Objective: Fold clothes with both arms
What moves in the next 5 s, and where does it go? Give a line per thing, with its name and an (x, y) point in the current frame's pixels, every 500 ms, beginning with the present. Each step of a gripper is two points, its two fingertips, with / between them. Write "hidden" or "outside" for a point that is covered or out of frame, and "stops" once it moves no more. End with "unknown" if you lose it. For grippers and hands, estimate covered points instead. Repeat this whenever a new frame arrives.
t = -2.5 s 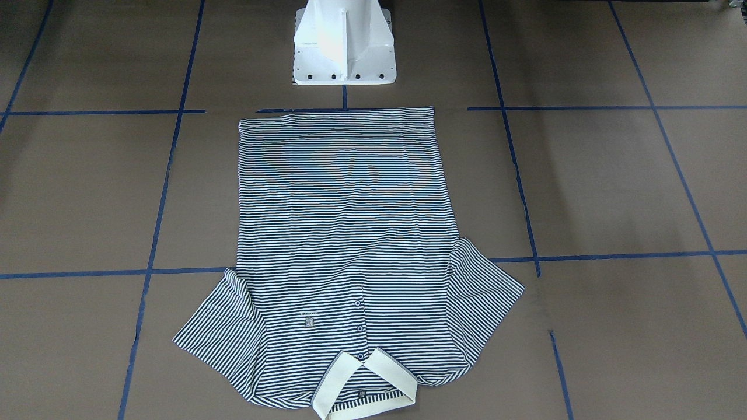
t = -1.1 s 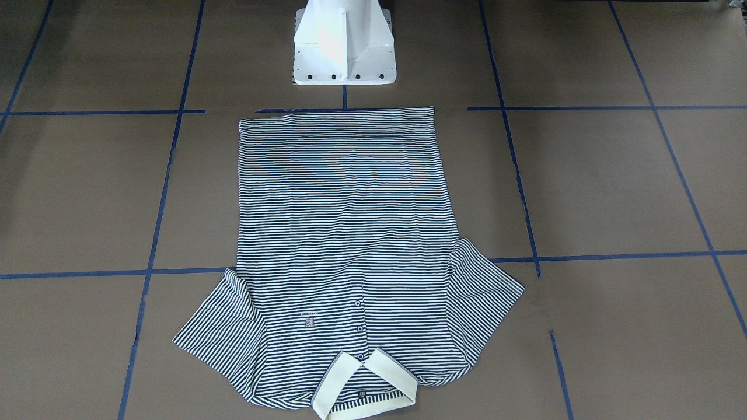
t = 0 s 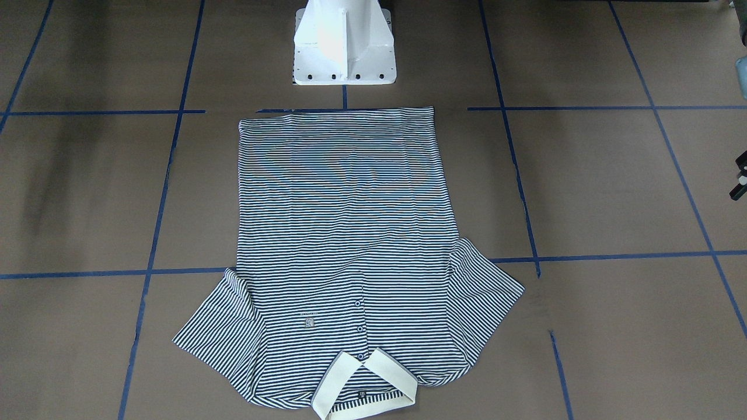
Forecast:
robot's right gripper: outside (122, 312)/(79, 315) (174, 333)/(139, 333) (191, 336)/(160, 336) (191, 336)/(163, 336) (192, 339)/(170, 339) (189, 342)/(176, 342) (189, 340)/(189, 340) (258, 317)/(258, 317) (307, 312)/(307, 312) (324, 315)/(293, 308)

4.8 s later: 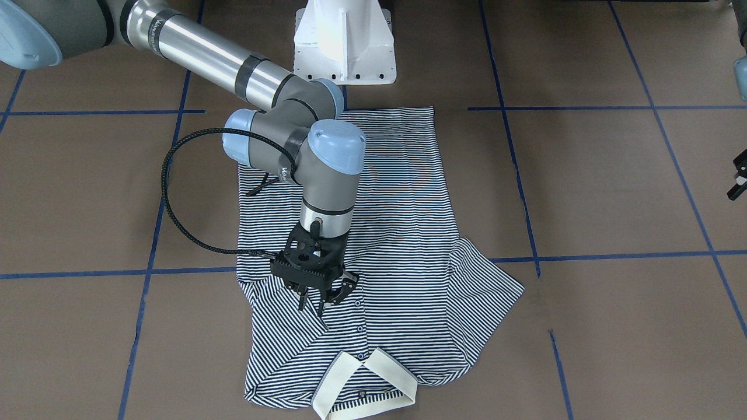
robot's left gripper: outside/(732, 200) outside/(697, 203) (645, 260)/(599, 242) (568, 287)/(536, 283) (539, 294)/(512, 293) (531, 291)/(506, 290) (524, 294)/(512, 293) (500, 290)/(499, 290) (440, 277)/(439, 277) (412, 291)/(411, 291) (417, 281)/(386, 284)
robot's right gripper: (318, 314)/(303, 309) (293, 313)/(241, 306) (150, 291)/(91, 301) (108, 277)/(51, 292) (104, 277)/(48, 292) (102, 277)/(46, 291) (101, 277)/(46, 291) (101, 277)/(45, 291) (100, 277)/(45, 291) (101, 278)/(45, 292) (115, 270)/(60, 284)

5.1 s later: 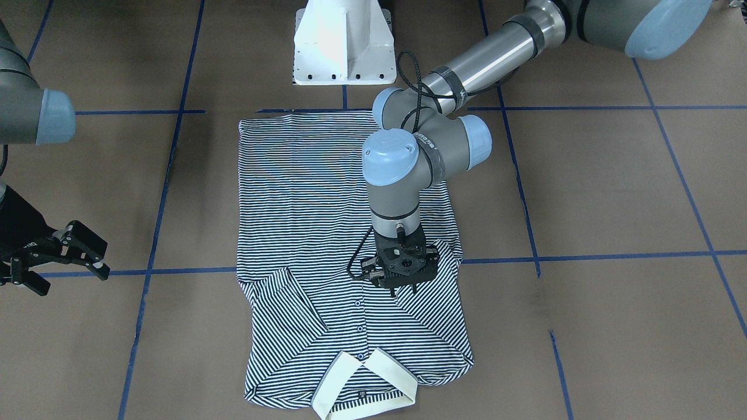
robot's left gripper: (420, 276)/(384, 278) (439, 214)/(394, 208) (439, 157)/(400, 151) (442, 119)/(410, 117) (432, 111)/(416, 112) (435, 112)/(418, 112) (436, 113)/(420, 114) (427, 113)/(425, 113) (422, 111)/(422, 111) (417, 109)/(417, 109) (415, 106)/(414, 106)
robot's right gripper: (121, 266)/(67, 280) (207, 203)/(162, 210) (258, 147)/(224, 149) (258, 125)/(225, 127) (257, 123)/(224, 125) (257, 123)/(224, 126) (256, 123)/(224, 126) (257, 124)/(224, 126) (258, 127)/(234, 128) stops

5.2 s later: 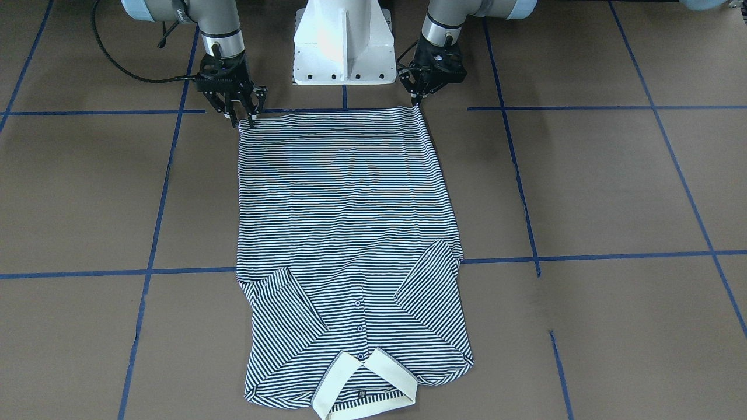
striped polo shirt: (350, 258) (350, 258) (350, 253) (349, 245) (349, 214) (350, 183) (351, 204) (353, 223) (353, 229) (353, 235) (354, 237)
robot's left gripper: (415, 106)/(414, 106) (415, 106)/(414, 106) (415, 106)/(414, 106) (414, 99)/(413, 99) (425, 32)/(425, 32) (432, 17)/(431, 17) (460, 99)/(459, 99) (480, 170)/(479, 170) (480, 231)/(480, 231) (482, 270)/(481, 270) (479, 272)/(477, 272)
robot's right gripper: (253, 129)/(237, 128) (252, 129)/(237, 128) (247, 129)/(245, 129) (246, 122)/(246, 122) (235, 59)/(234, 59) (235, 29)/(234, 29) (232, 106)/(232, 106) (219, 195)/(219, 194) (240, 258)/(239, 258) (238, 290)/(238, 290) (238, 295)/(229, 293)

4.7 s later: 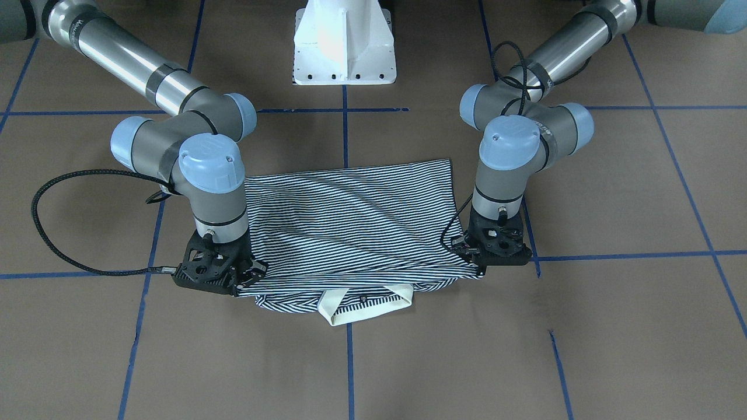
striped polo shirt: (354, 237) (355, 237) (355, 237) (356, 237) (356, 237) (356, 237) (357, 237) (357, 238) (366, 241) (389, 256) (420, 280)
robot's left gripper: (481, 273)/(480, 273) (479, 268)/(468, 267) (475, 223)/(432, 218) (460, 182)/(426, 178) (459, 177)/(437, 175) (455, 172)/(434, 170) (449, 171)/(440, 171) (446, 172)/(446, 172) (485, 206)/(484, 206) (538, 276)/(537, 276) (572, 344)/(570, 344)
robot's right gripper: (236, 293)/(235, 292) (244, 296)/(221, 293) (247, 291)/(198, 290) stops

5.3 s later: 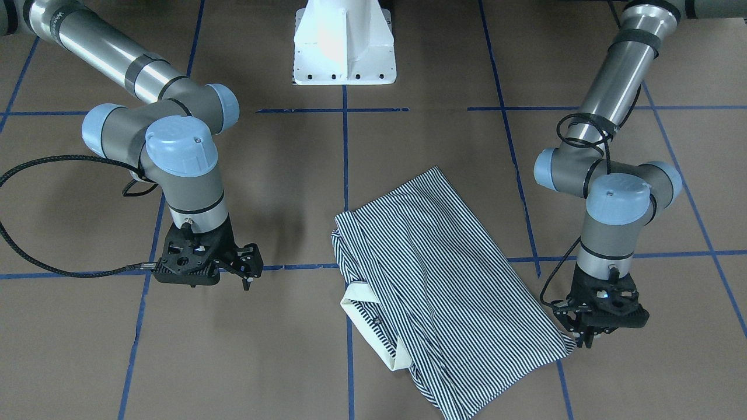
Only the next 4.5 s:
striped polo shirt: (441, 296) (441, 296) (441, 296) (441, 296) (438, 295) (418, 290) (397, 282) (373, 268) (356, 259) (356, 259)
robot's left gripper: (590, 345)/(578, 344) (600, 340)/(551, 332) (600, 340)/(550, 331) (600, 340)/(550, 331) (601, 339)/(551, 330) (597, 336)/(547, 327) (589, 333)/(540, 323) (576, 328)/(528, 318) stops
robot's right gripper: (252, 286)/(204, 282) (313, 291)/(273, 282) (359, 298)/(325, 286) (363, 301)/(334, 290) (358, 302)/(343, 296) (337, 287)/(334, 286) (291, 250)/(288, 250) (274, 223)/(272, 222) (288, 207)/(263, 204) (321, 172)/(281, 170)

